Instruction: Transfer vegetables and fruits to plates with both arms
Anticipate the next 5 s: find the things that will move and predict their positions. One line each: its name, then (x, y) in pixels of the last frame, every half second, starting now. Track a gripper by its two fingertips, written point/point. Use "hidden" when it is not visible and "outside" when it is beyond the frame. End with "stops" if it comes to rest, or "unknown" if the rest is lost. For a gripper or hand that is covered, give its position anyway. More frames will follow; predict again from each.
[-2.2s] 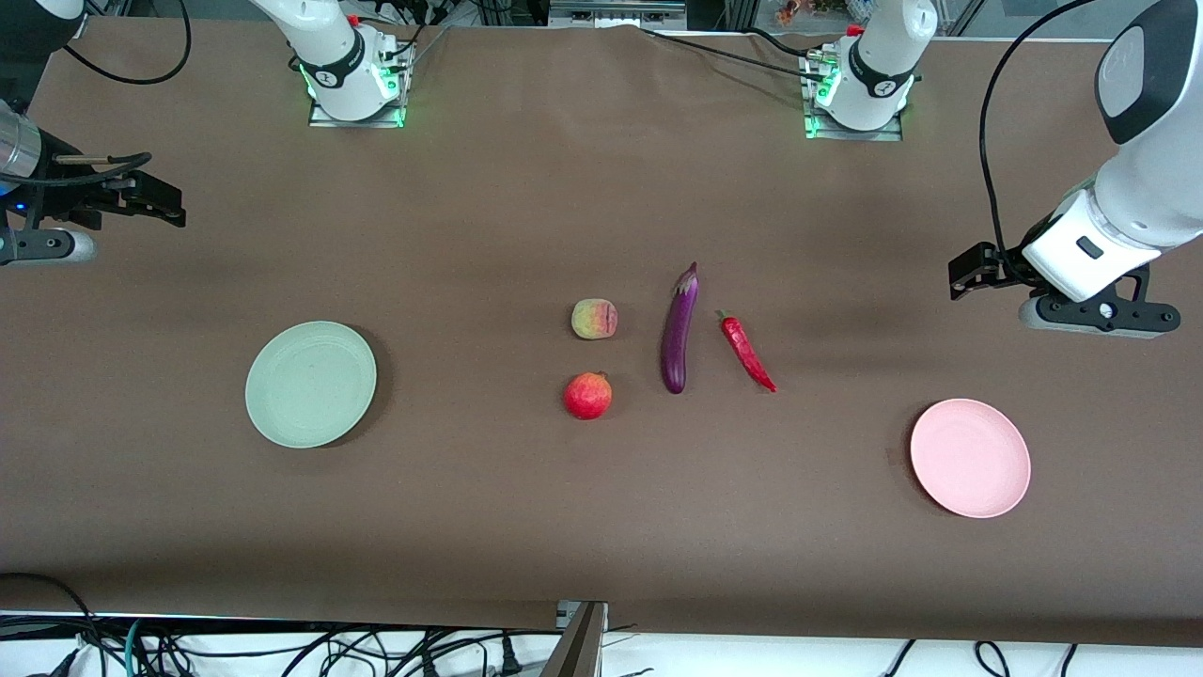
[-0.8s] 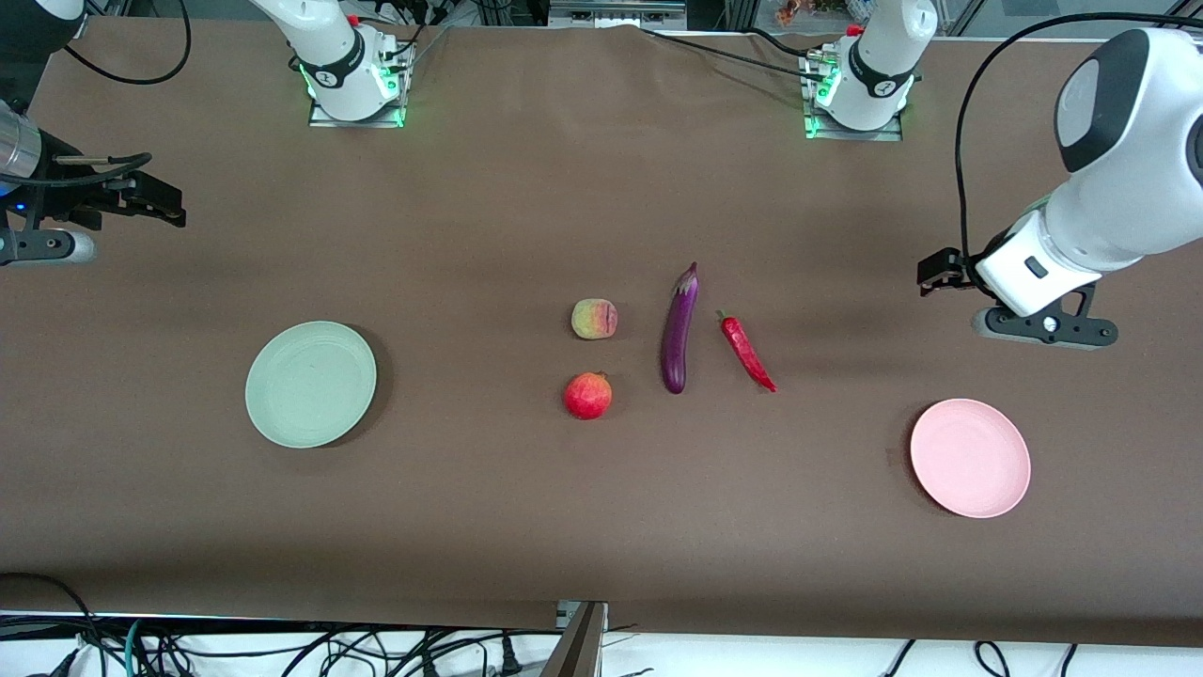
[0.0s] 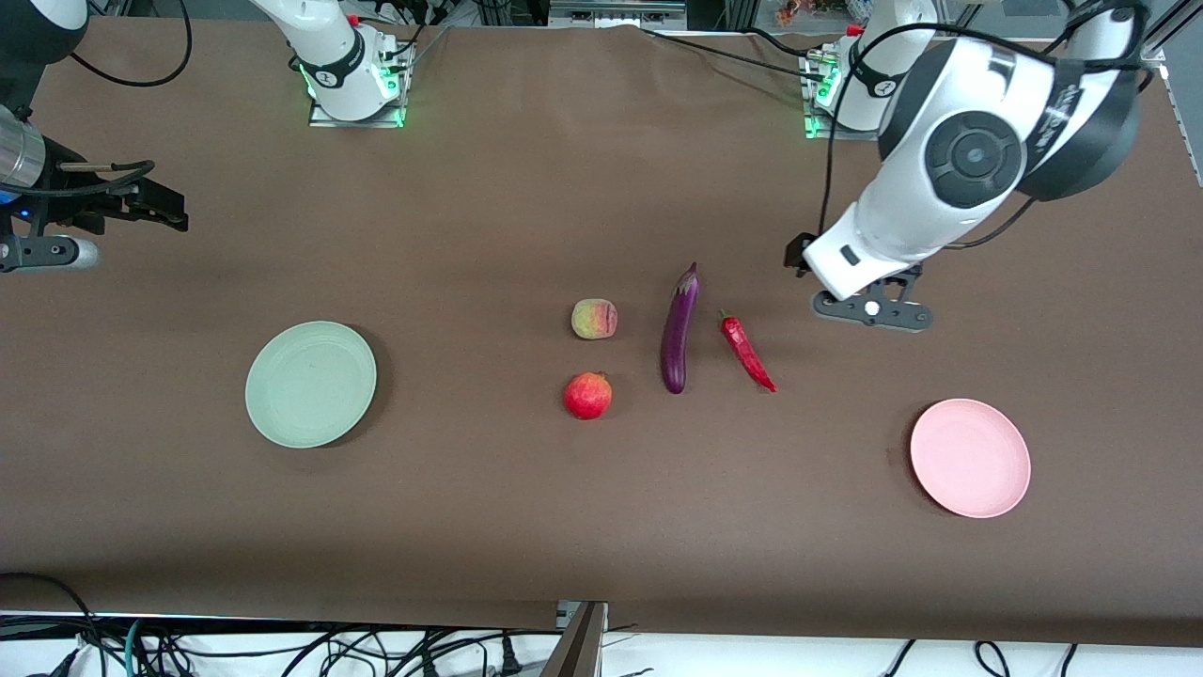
purple eggplant: (679, 331) (679, 331) (679, 331) (675, 330) (668, 328) (682, 319) (770, 309) (878, 335) (965, 362) (969, 397) (971, 429)
robot's left gripper: (802, 270)/(867, 281) (714, 277)/(770, 293) (655, 297)/(702, 317) (643, 316)/(685, 338) (655, 325)/(678, 338) (670, 312)/(688, 321) (755, 284)/(776, 291) (863, 304)/(887, 311) (951, 365)/(972, 374) (968, 417)/(988, 427) (964, 427)/(983, 437)
robot's right gripper: (105, 227)/(182, 225) (125, 249)/(198, 245) (163, 284)/(231, 279) (227, 314)/(291, 308) (298, 324)/(360, 321) (398, 329)/(456, 332) (504, 325)/(557, 334) (556, 313)/(605, 324) (567, 316)/(615, 327) (569, 320)/(613, 330) (574, 324)/(609, 332)

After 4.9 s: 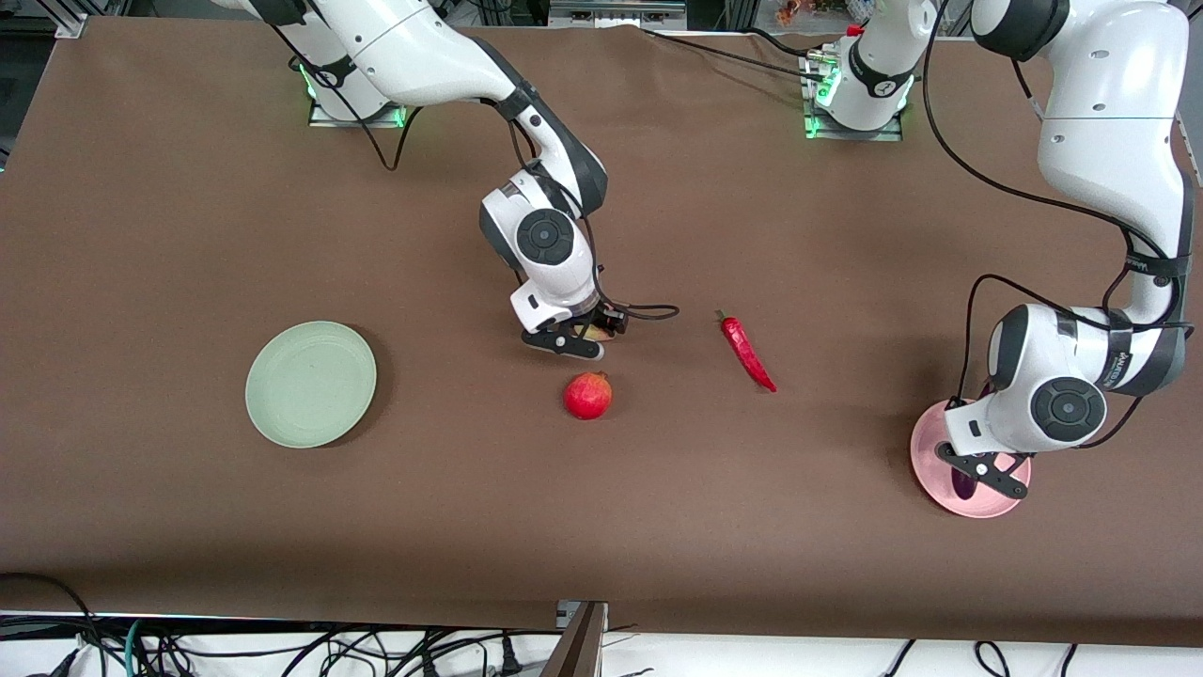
red chili pepper: (746, 354) (746, 354) (746, 354) (746, 354) (746, 354) (746, 354) (750, 355) (803, 362) (879, 384) (925, 420) (971, 455)
yellow-pink peach: (594, 318) (513, 330) (364, 369) (310, 379) (294, 382) (289, 382) stops
robot's left gripper: (965, 424)/(984, 434) (954, 426)/(988, 445) (913, 394)/(966, 422) (837, 376)/(892, 389) (736, 366)/(787, 360) (715, 360)/(757, 346) (730, 357)/(743, 352) (773, 356)/(786, 352) (895, 376)/(909, 378) (940, 414)/(954, 422) (975, 455)/(985, 467)
robot's right gripper: (574, 323)/(610, 331) (486, 336)/(527, 342) (336, 380)/(379, 378) (277, 387)/(316, 383) (274, 393)/(311, 389) (266, 394)/(303, 389) (260, 415)/(311, 406) (392, 399)/(447, 396) (530, 388)/(582, 391) (556, 394)/(606, 396) (559, 400)/(608, 400)

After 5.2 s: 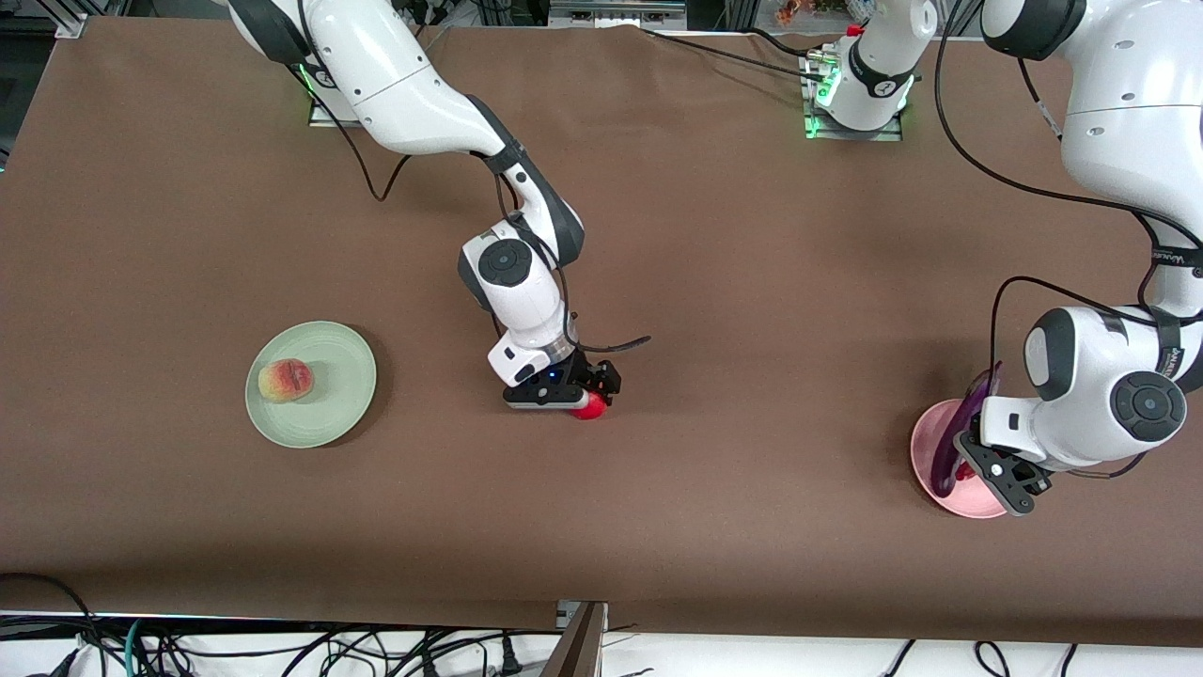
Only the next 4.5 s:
red apple: (588, 395) (543, 391) (497, 386) (442, 385) (384, 385) (333, 385) stops
robot's left gripper: (975, 455)/(986, 468) (960, 448)/(995, 487) (926, 412)/(971, 457) (929, 357)/(991, 392) (945, 297)/(1019, 299) (954, 265)/(1027, 263) (937, 246)/(1011, 245) stops
robot's right gripper: (559, 401)/(607, 401) (562, 404)/(605, 404) (491, 396)/(539, 399) (352, 392)/(402, 388) (293, 397)/(341, 393) (309, 395)/(355, 391) (301, 402)/(355, 396) (245, 382)/(308, 377) (171, 313)/(244, 307) (133, 251)/(210, 244)

